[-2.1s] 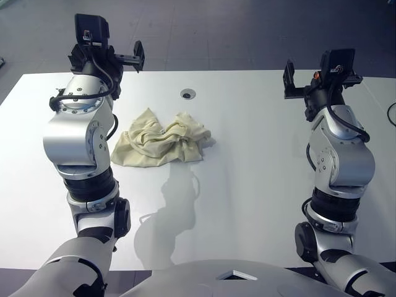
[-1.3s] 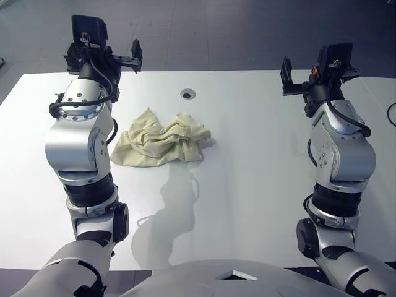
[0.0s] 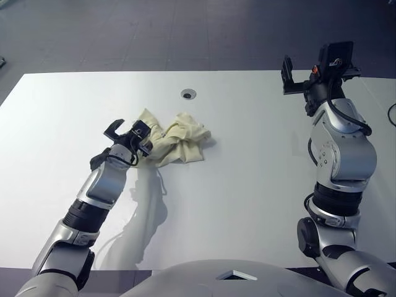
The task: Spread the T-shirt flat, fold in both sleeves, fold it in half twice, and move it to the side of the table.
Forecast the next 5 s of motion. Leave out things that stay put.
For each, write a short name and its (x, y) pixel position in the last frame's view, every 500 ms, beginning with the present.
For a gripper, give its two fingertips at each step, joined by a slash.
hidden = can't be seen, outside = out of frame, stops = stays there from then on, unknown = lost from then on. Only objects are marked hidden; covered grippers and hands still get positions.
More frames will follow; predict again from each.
pale yellow T-shirt: (165, 142) (200, 169) (200, 169) (200, 169) (200, 169) (199, 169) (199, 168) (199, 168) (200, 165) (202, 158) (204, 150)
left gripper: (150, 145)/(124, 120) (184, 163)/(162, 134) (176, 129)/(141, 106) (170, 103)/(125, 84) (170, 107)/(127, 86) (172, 116)/(133, 94) (176, 139)/(148, 114) (180, 161)/(162, 135) (180, 154)/(170, 138) (177, 132)/(172, 123) (174, 111)/(173, 108)
right gripper: (287, 55)/(340, 53) (282, 59)/(335, 56) (252, 125)/(280, 106) (228, 177)/(236, 148) (228, 172)/(232, 155) (231, 165)/(232, 161) (233, 154)/(234, 150) (234, 143)/(235, 138) (235, 133)/(236, 129) (238, 119)/(239, 115) (241, 104)/(242, 101)

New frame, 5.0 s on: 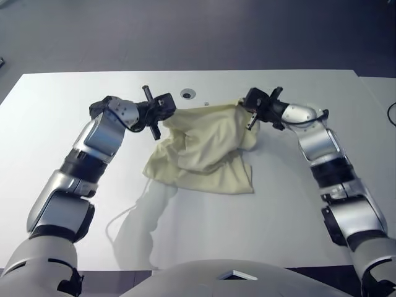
pale yellow T-shirt: (204, 150) (213, 93) (218, 57) (208, 108) (204, 152) (205, 167) (206, 173) (207, 173) (210, 170) (215, 171) (217, 173)
left gripper: (174, 111)/(173, 108) (182, 75)/(180, 73) (185, 62)/(184, 59) (174, 138)/(174, 135) (169, 199)/(169, 196) (173, 222)/(176, 214) (172, 195)/(172, 177) (164, 165)/(156, 138) (160, 171)/(149, 141) (159, 157)/(144, 128) (171, 132)/(150, 111)
right gripper: (241, 104)/(242, 101) (244, 48)/(245, 46) (246, 25)/(247, 23) (242, 133)/(244, 129) (245, 194)/(246, 189) (250, 212)/(247, 202) (251, 183)/(252, 166) (255, 158)/(262, 132) (269, 166)/(278, 136) (273, 147)/(290, 118) (251, 121)/(274, 99)

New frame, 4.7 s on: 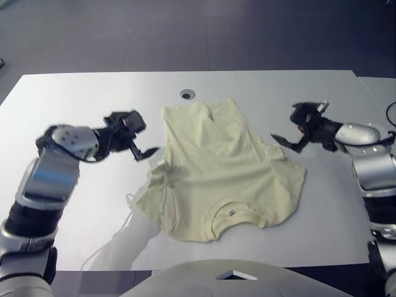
pale yellow T-shirt: (217, 173) (217, 173) (216, 172) (215, 169) (215, 169) (215, 169) (215, 169) (215, 169) (213, 169) (207, 168) (207, 168)
left gripper: (160, 147)/(142, 119) (179, 123)/(156, 105) (181, 121)/(159, 106) (178, 107)/(153, 94) (156, 111)/(124, 111) (133, 165)/(103, 179) (136, 158)/(106, 174) (134, 136)/(103, 156) (134, 140)/(105, 160) (142, 140)/(113, 158) (146, 166)/(123, 187)
right gripper: (270, 134)/(292, 106) (238, 112)/(262, 95) (238, 115)/(260, 100) (247, 101)/(273, 90) (286, 108)/(318, 111) (293, 161)/(317, 177) (285, 161)/(301, 177) (288, 166)/(292, 170) (284, 158)/(287, 161) (240, 167)/(243, 171) (251, 147)/(262, 163)

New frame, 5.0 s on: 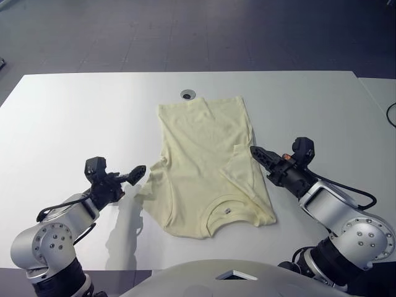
pale yellow T-shirt: (207, 168) (207, 169) (207, 169) (202, 169) (186, 167) (188, 166) (191, 166) (191, 166) (192, 167) (192, 168) (194, 171)
left gripper: (146, 166)/(123, 187) (147, 176)/(132, 191) (149, 186)/(140, 194) (142, 191)/(139, 193) (123, 175)/(121, 178) (147, 171)/(145, 173) (181, 152)/(174, 156) (147, 176)/(132, 153) (144, 194)/(144, 172) (143, 210)/(155, 191) (153, 217)/(160, 207)
right gripper: (251, 147)/(262, 163) (251, 145)/(263, 162) (251, 143)/(264, 161) (252, 141)/(266, 160) (253, 142)/(267, 163) (250, 143)/(264, 163) (244, 147)/(270, 152) (250, 207)/(266, 174) (241, 215)/(246, 181) (233, 222)/(230, 189) (233, 225)/(227, 204)

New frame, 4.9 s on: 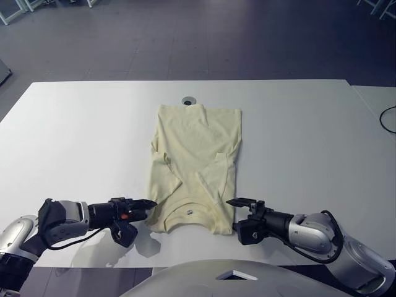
pale yellow T-shirt: (194, 170) (197, 176) (199, 176) (198, 165) (198, 154) (195, 139) (192, 135) (194, 158) (197, 187) (198, 184) (198, 173)
left gripper: (150, 215)/(158, 204) (164, 226)/(168, 220) (173, 219)/(174, 217) (172, 187)/(173, 184) (174, 149)/(174, 146) (171, 122)/(171, 119) (185, 142)/(185, 140) (181, 154)/(182, 152) (172, 162)/(173, 159) (167, 156)/(168, 154) (163, 148)/(164, 145)
right gripper: (233, 225)/(226, 202) (237, 224)/(233, 214) (239, 209)/(237, 207) (240, 173)/(239, 170) (234, 134)/(233, 131) (227, 108)/(226, 105) (225, 125)/(225, 122) (230, 150)/(230, 147) (236, 175)/(237, 171) (237, 166)/(239, 163) (237, 149)/(240, 146)

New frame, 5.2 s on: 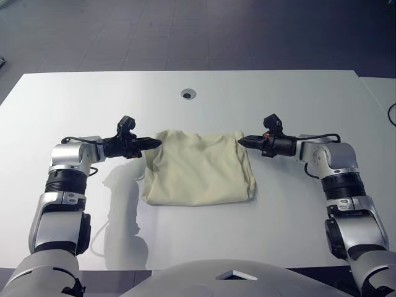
pale yellow T-shirt: (198, 169) (198, 170) (198, 170) (197, 171) (196, 172) (196, 172) (196, 172) (195, 172) (195, 171) (202, 184) (205, 175)
left gripper: (161, 144)/(162, 142) (169, 145)/(157, 134) (163, 192)/(152, 163) (170, 157)/(166, 130) (178, 112)/(179, 77) (141, 204)/(144, 170) (169, 217)/(174, 181) (171, 213)/(175, 195) (174, 208)/(176, 202) (178, 224)/(179, 220) (182, 196)/(182, 192)
right gripper: (238, 142)/(240, 140) (220, 134)/(230, 118) (226, 140)/(239, 116) (222, 166)/(228, 136) (222, 163)/(229, 127) (270, 222)/(270, 185) (244, 207)/(239, 171) (237, 204)/(228, 186) (231, 202)/(227, 197) (241, 214)/(239, 209) (244, 187)/(245, 181)

